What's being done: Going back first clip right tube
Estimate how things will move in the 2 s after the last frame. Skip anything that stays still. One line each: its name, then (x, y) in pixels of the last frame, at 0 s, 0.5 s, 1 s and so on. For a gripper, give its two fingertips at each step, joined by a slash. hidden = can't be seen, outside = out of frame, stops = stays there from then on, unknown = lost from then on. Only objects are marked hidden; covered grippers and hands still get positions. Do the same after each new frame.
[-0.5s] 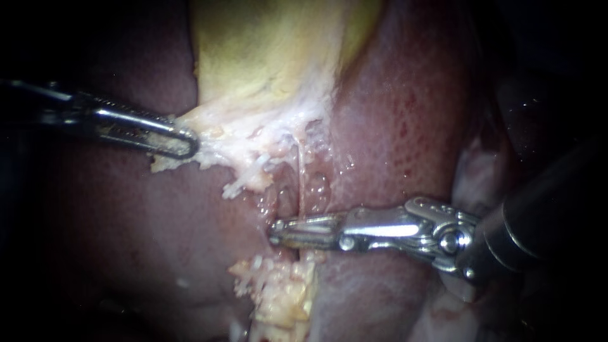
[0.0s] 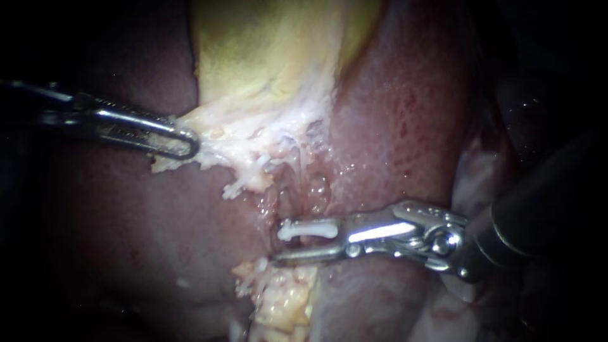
right gripper: (281, 223)/(272, 258) (294, 206)/(283, 247) (329, 205)/(328, 256) (365, 180)/(365, 235) (373, 172)/(374, 231)

